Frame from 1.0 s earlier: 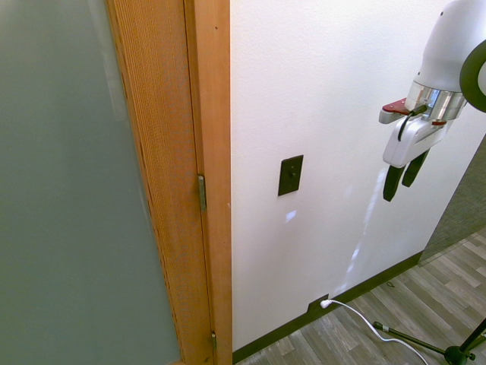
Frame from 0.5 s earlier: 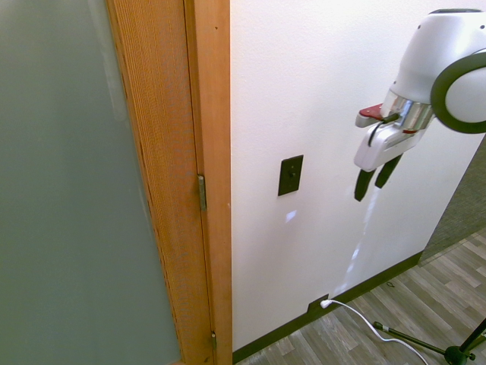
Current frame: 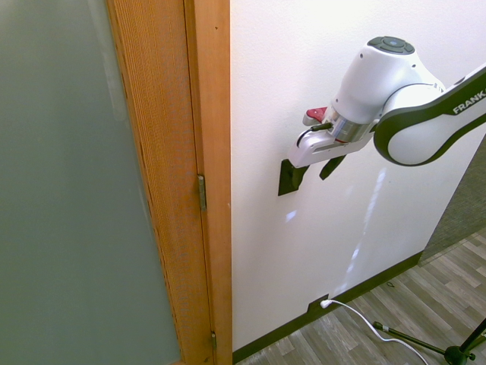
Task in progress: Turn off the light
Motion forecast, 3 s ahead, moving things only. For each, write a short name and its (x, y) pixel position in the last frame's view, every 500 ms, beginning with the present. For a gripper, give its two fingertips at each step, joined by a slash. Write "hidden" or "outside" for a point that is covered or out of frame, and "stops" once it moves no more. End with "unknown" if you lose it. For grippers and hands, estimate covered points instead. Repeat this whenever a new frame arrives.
robot gripper: (295, 189)/(322, 179) (291, 182)/(317, 174) (290, 178)/(309, 172) (289, 176)/(301, 173) (289, 179)/(295, 177) stops

